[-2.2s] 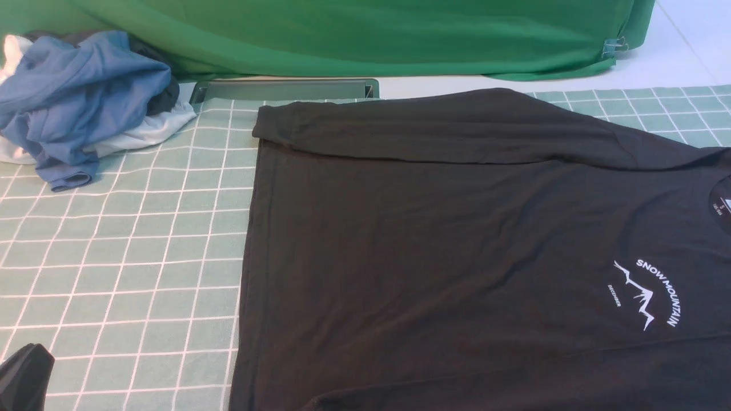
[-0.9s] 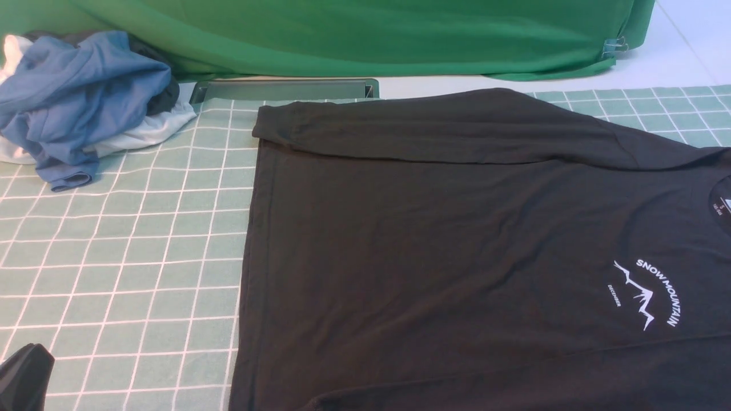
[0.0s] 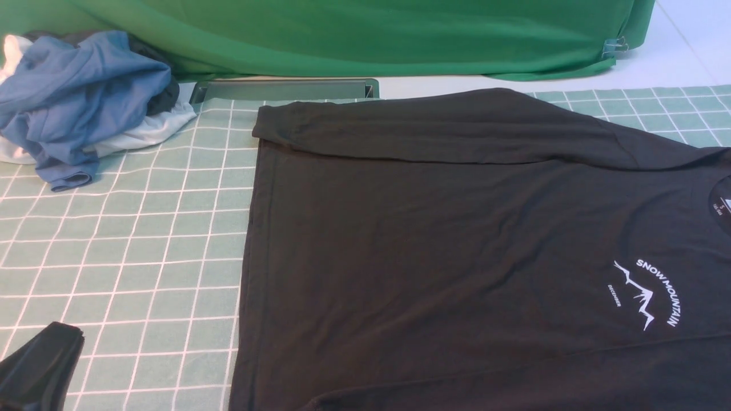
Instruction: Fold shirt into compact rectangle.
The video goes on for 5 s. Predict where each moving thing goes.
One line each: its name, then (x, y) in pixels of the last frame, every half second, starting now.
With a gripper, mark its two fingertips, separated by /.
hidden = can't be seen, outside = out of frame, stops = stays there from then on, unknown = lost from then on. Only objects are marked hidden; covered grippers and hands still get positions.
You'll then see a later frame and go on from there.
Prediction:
black long-sleeve shirt: (484, 263) (484, 263) (484, 263) (484, 263) (484, 263) (484, 263) (484, 262) (484, 261) (473, 252) stops
robot's left gripper: (68, 337)/(68, 335) outside (58, 247)/(59, 246) (241, 394)/(243, 394) (257, 409)/(291, 410) outside outside (309, 305)/(310, 305) (282, 181)/(283, 180) (276, 199)/(277, 198) (248, 131)/(271, 116)
robot's right gripper: outside outside outside (693, 275)/(696, 275) (681, 268)/(684, 267) (680, 258)/(685, 257) (679, 258)/(686, 256) (679, 255)/(686, 253) (678, 246)/(687, 243) (677, 241)/(688, 239) (676, 240)/(689, 237)

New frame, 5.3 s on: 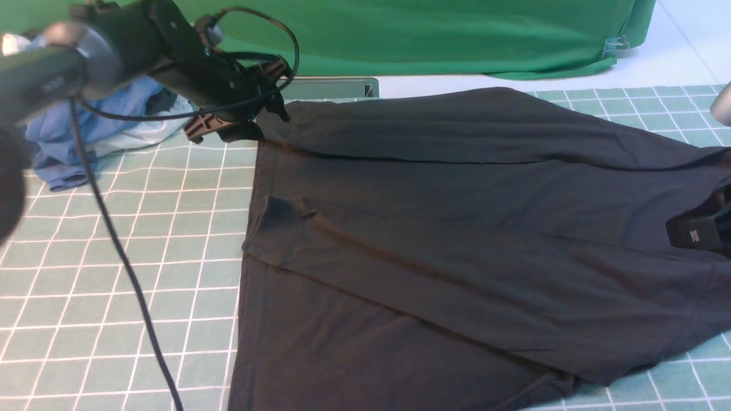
robot's left gripper: (264, 131)/(286, 116) (272, 154)/(292, 139) (287, 141)/(300, 127) (291, 142)/(301, 130) (296, 144)/(298, 142) (302, 94)/(304, 93) (278, 104)/(280, 103) (295, 188)/(296, 188) (279, 244)/(284, 241) (244, 221)/(290, 202) outside
robot's right gripper: (676, 234)/(689, 231) (675, 234)/(690, 231) (675, 234)/(690, 232) (675, 222)/(691, 220) stops

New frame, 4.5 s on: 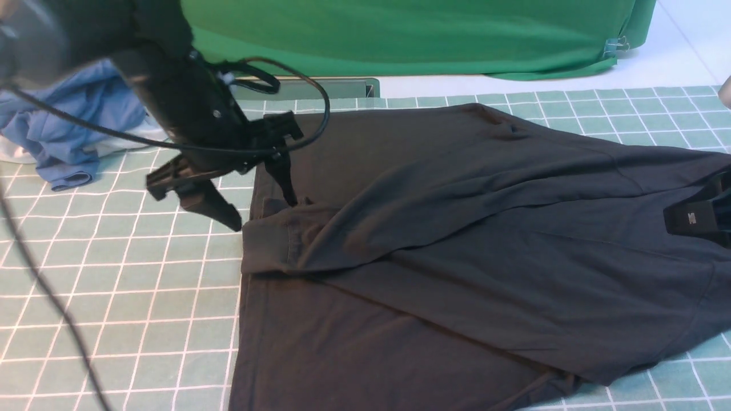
black long-sleeve shirt: (471, 257) (471, 257) (471, 257) (471, 257) (468, 260) (464, 264) (461, 267) (461, 267) (461, 268) (457, 273) (453, 285)
robot's left gripper: (244, 221)/(290, 202) outside outside outside outside outside outside outside outside outside (168, 408)/(171, 407)
robot's right gripper: (672, 220)/(694, 218) (672, 220)/(694, 218) (672, 220)/(694, 218) (672, 221)/(694, 219) (669, 332)/(672, 332) outside/(611, 394) outside/(600, 372) (584, 405)/(604, 354) (585, 396)/(589, 381) outside outside

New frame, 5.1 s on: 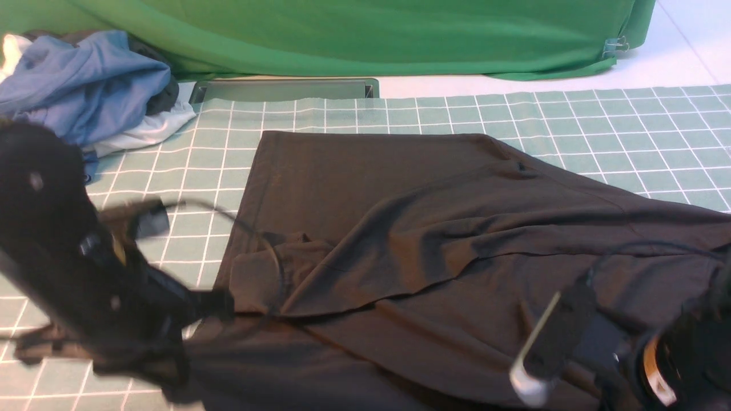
black long-sleeve shirt: (452, 287) (459, 247) (459, 220) (460, 205) (461, 198) (461, 202) (461, 202) (461, 202) (461, 205) (439, 227) (408, 253)
robot's left gripper: (171, 385)/(174, 385) (212, 239)/(214, 238) (236, 154)/(237, 153) (253, 138)/(255, 137) (238, 111)/(244, 107) (209, 96)/(239, 80) (212, 200)/(214, 199) (192, 203)/(235, 188) (243, 219)/(276, 203) (214, 267)/(219, 265) (169, 333)/(177, 332)
robot's right gripper: outside (590, 265)/(595, 261) (539, 169)/(544, 166) (544, 151)/(549, 149) (531, 143)/(547, 137) (544, 64)/(569, 56) (571, 36)/(574, 35) (572, 99)/(574, 98) (576, 106)/(578, 105) (619, 131)/(622, 131) (667, 224)/(670, 223)

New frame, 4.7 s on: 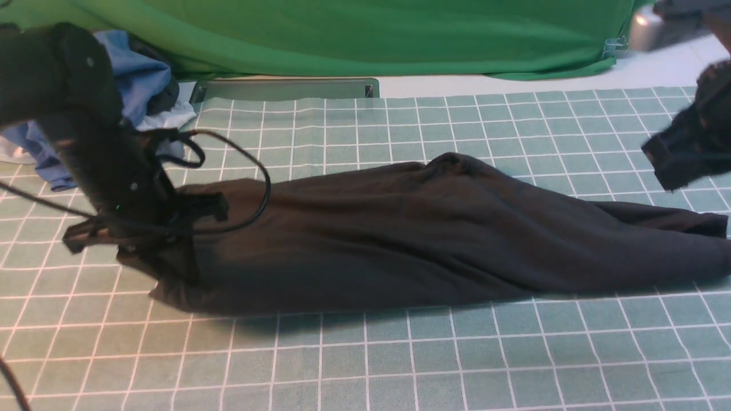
black long-sleeve shirt: (420, 243) (397, 261) (393, 266) (393, 267) (392, 267) (413, 276) (451, 290) (463, 293) (500, 292) (509, 291) (492, 290)
robot's left gripper: (181, 282)/(188, 280) (145, 358)/(171, 353) (174, 332)/(212, 318) (159, 391)/(184, 384) (156, 389)/(188, 380) (158, 386)/(190, 377) (176, 389)/(207, 382) (187, 303)/(217, 297) (193, 245)/(222, 239) (209, 235)/(237, 228) (209, 232)/(237, 224)
robot's right gripper: (666, 178)/(669, 177) (662, 221)/(665, 220) (656, 212)/(659, 211) (697, 221)/(707, 220) (706, 266)/outside outside outside outside outside outside (490, 196)/(497, 196)

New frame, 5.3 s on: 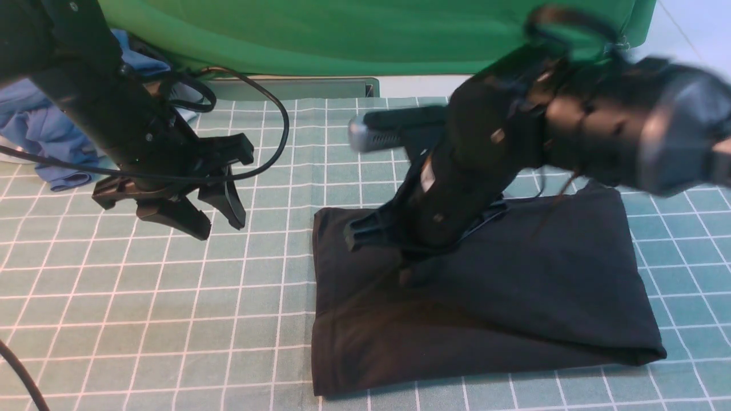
robot's left gripper: (209, 230)/(237, 222) (211, 222)/(239, 215) (211, 222)/(239, 215) (211, 221)/(239, 213) (212, 219)/(240, 211) (208, 217)/(235, 210) (217, 210)/(219, 209) (214, 210)/(215, 210) (213, 210)/(215, 210) (219, 201)/(220, 201) (228, 206)/(229, 206)
robot's right gripper: (402, 253)/(409, 252) (359, 260)/(365, 260) (332, 280)/(339, 279) (309, 297)/(345, 286) (387, 211)/(389, 210) (552, 182)/(554, 180) outside outside outside outside outside

